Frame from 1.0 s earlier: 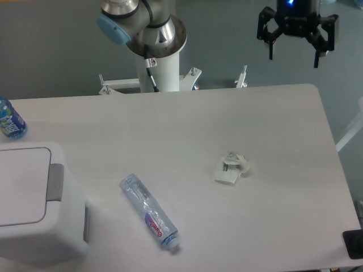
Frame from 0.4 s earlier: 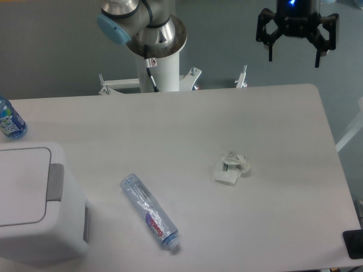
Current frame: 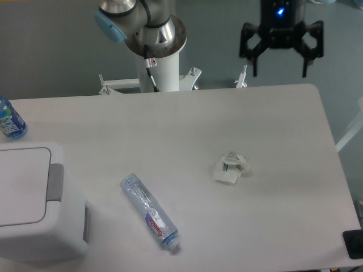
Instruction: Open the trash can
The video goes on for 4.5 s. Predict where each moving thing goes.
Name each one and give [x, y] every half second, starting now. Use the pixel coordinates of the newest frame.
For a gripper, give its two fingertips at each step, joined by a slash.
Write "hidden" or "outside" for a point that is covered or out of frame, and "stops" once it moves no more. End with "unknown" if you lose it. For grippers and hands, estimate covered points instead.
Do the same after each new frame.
gripper: [306, 72]/[261, 71] [250, 112]/[205, 116] [174, 156]/[128, 161] [136, 169]/[89, 171] [115, 177]/[69, 177] [111, 177]/[64, 178] [108, 179]/[62, 179] [107, 180]/[60, 181] [107, 181]/[61, 181] [105, 181]/[56, 180]

